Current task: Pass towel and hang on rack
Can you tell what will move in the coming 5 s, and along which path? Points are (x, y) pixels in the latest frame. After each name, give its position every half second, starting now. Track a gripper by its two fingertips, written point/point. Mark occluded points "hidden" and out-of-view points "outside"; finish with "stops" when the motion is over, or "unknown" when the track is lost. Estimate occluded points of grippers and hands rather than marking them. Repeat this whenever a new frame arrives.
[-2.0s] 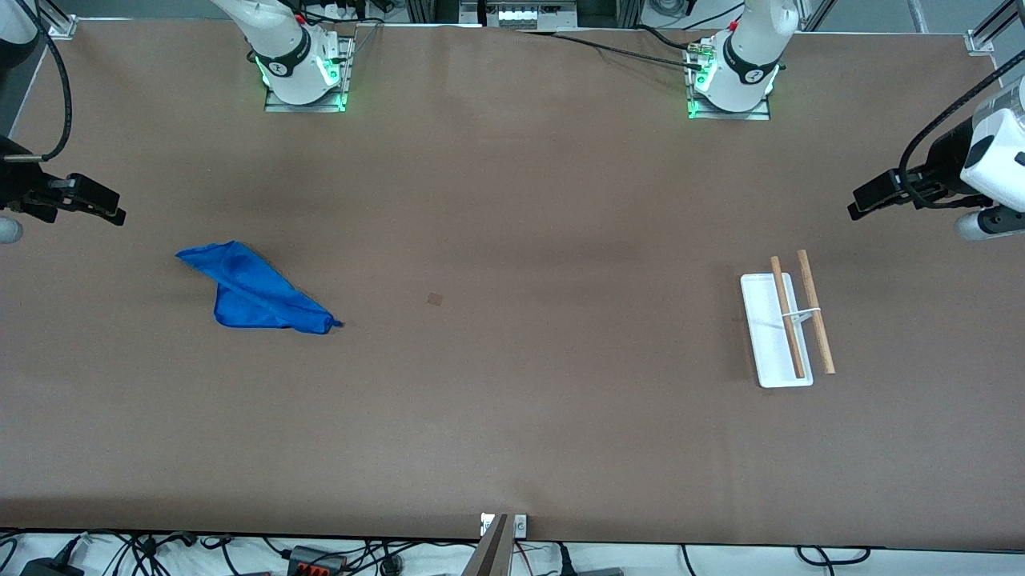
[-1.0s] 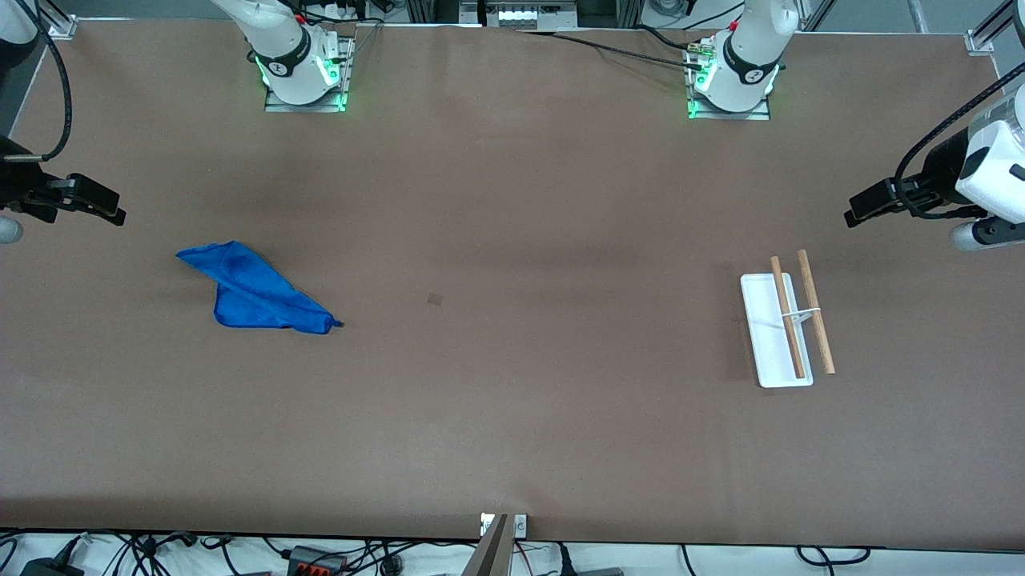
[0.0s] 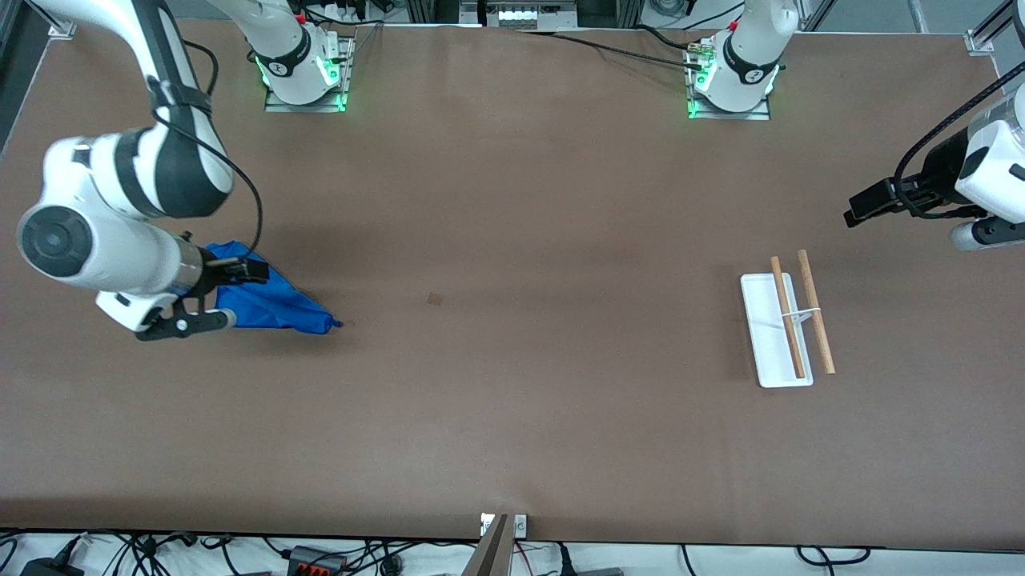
blue towel: (256, 291) (256, 291) (256, 291) (256, 291) (256, 291) (255, 291) (260, 296) (309, 317) (433, 325) (498, 279) (561, 259)
robot's left gripper: (849, 220)/(906, 211) (849, 220)/(906, 211) (848, 220)/(906, 210) (848, 219)/(906, 210) (848, 219)/(906, 210) (848, 219)/(906, 210) (848, 219)/(906, 210) (848, 219)/(906, 210) (844, 220)/(901, 210) (823, 226)/(876, 236) (775, 260)/(806, 289)
robot's right gripper: (210, 287)/(261, 279) (270, 325)/(312, 306) (299, 344)/(335, 318) (303, 342)/(338, 316) (305, 336)/(335, 314) (312, 332)/(327, 322) (321, 328)/(322, 327) (345, 337)/(346, 336) (444, 275)/(445, 273) (526, 234)/(528, 233) (573, 215)/(575, 214)

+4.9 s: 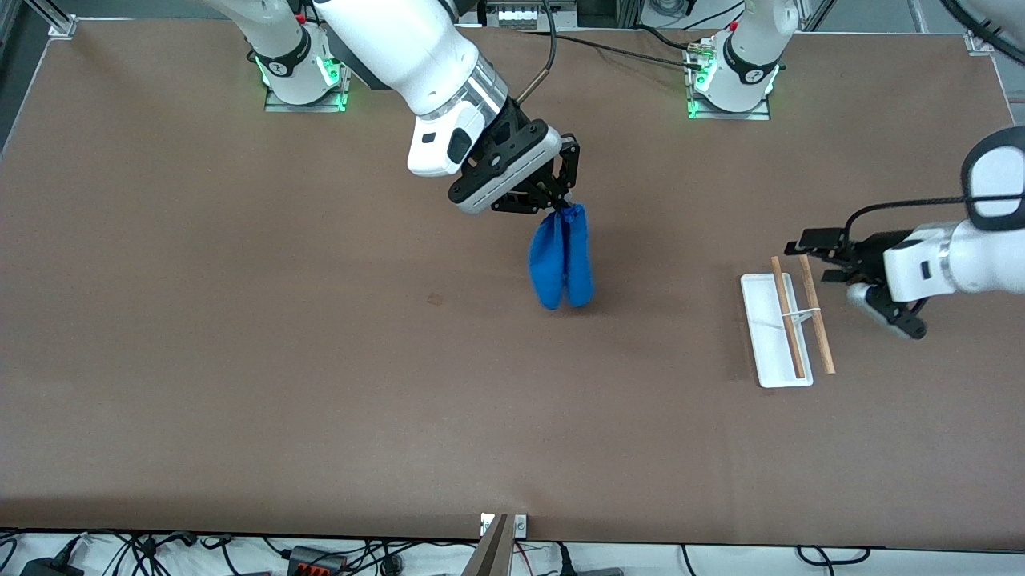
blue towel: (561, 259) (562, 256) (565, 251) (569, 250) (568, 253) (567, 253) (566, 255) (598, 301) (685, 300) (744, 290) (761, 304)
robot's left gripper: (787, 250)/(821, 276) (727, 265)/(747, 309) (666, 270)/(671, 319) (617, 263)/(618, 311) (581, 259)/(581, 307) (567, 279)/(566, 298) (568, 294)/(568, 296) (601, 310)/(601, 312) (700, 298)/(700, 299) (797, 280)/(797, 282) (818, 262)/(819, 263)
robot's right gripper: (570, 216)/(571, 215) (588, 211)/(589, 210) (588, 212)/(589, 210) (588, 212)/(589, 211) (588, 213)/(589, 211) (588, 214)/(590, 213) (588, 214)/(590, 213) (542, 242)/(578, 220) (378, 270)/(436, 255) (208, 298)/(267, 297) (99, 299)/(160, 304)

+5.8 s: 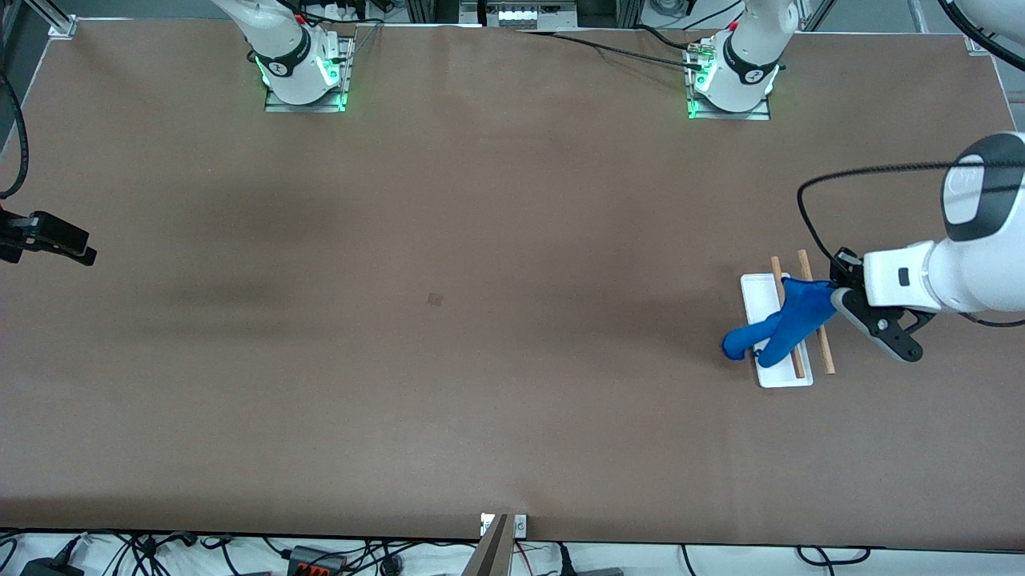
blue towel: (786, 325) (795, 330) (813, 330) (820, 327) (813, 330) (802, 334) stops
robot's left gripper: (830, 287)/(832, 288) (854, 312)/(855, 313) (889, 303)/(890, 304) (897, 307)/(898, 308) (881, 317)/(883, 319) (874, 317)/(884, 330) (888, 301)/(913, 340) (934, 287)/(962, 330) (920, 263)/(950, 311) (908, 249)/(939, 295) (874, 237)/(927, 273)
robot's right gripper: (22, 256)/(91, 258) (37, 243)/(103, 246) (58, 220)/(121, 222) (71, 220)/(134, 221) (73, 221)/(137, 221) (71, 221)/(135, 221) (68, 219)/(131, 220) (71, 215)/(134, 215) (69, 210)/(132, 211) stops

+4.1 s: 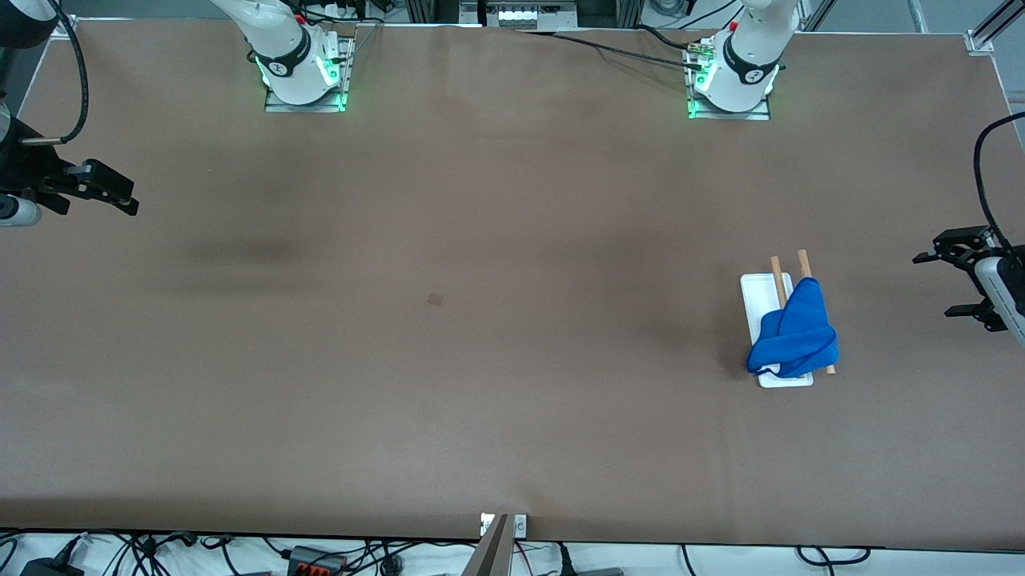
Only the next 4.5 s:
robot's left gripper: (917, 261)/(946, 309) (904, 246)/(938, 291) (869, 233)/(927, 265) (856, 214)/(919, 215) (863, 203)/(924, 202) (860, 215)/(921, 215) (867, 224)/(930, 224) (868, 210)/(932, 209) (865, 208)/(928, 207) (859, 207)/(922, 208)

